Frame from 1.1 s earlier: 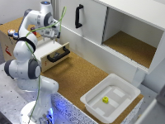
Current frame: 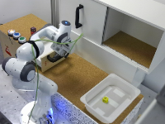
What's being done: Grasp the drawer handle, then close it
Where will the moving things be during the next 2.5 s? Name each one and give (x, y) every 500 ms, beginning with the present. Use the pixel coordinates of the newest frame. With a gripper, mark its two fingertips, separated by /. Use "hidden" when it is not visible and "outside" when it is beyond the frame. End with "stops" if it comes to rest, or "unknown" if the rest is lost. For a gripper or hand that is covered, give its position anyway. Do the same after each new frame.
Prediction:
gripper: (67, 54)/(60, 49) (66, 56)/(59, 51) (65, 56)/(58, 50) (65, 57)/(59, 51) (64, 56)/(61, 53) (63, 55)/(61, 53)

